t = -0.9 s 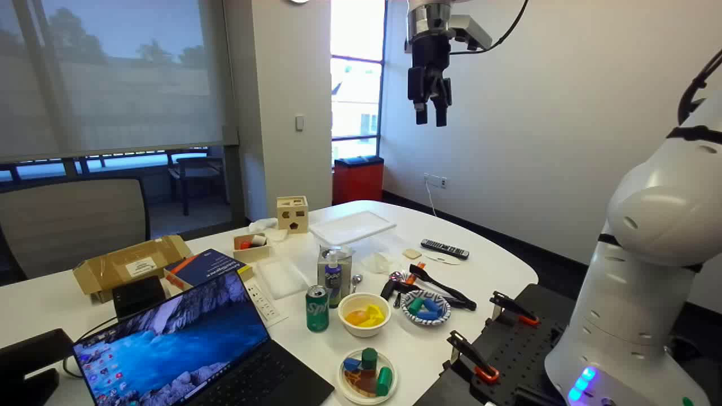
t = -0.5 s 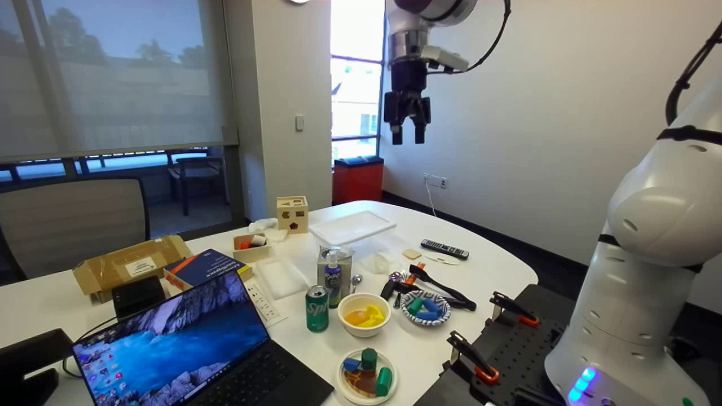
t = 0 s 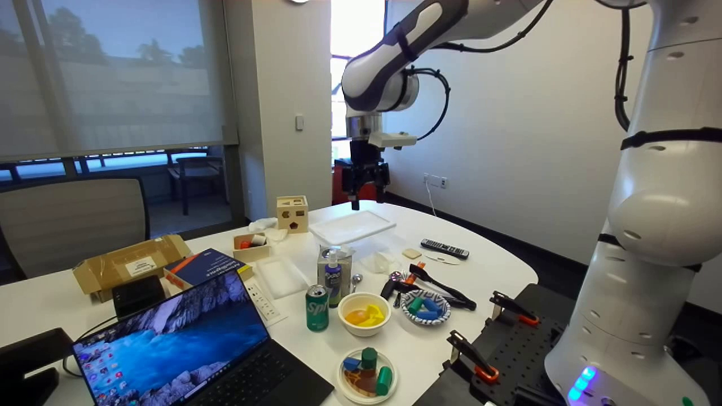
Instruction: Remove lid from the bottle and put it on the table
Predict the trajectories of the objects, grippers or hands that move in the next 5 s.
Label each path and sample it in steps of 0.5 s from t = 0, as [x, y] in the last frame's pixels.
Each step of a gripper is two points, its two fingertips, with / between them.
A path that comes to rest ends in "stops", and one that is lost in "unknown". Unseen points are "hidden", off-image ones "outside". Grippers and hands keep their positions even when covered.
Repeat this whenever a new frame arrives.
small clear bottle lid: [329, 255] [329, 255] [329, 255] [329, 255] [329, 255] [330, 252] [331, 249] [332, 237] [354, 246] [366, 264] [370, 277]
gripper: [379, 203]/[356, 210] [357, 232]/[335, 240] [348, 241]/[328, 249] [340, 248]/[319, 257] [334, 256]/[320, 262] [334, 255]/[329, 257] [334, 250]/[328, 252] [334, 237]/[329, 239] [358, 247]/[351, 248] [370, 266]/[364, 267] [374, 278]/[367, 279]

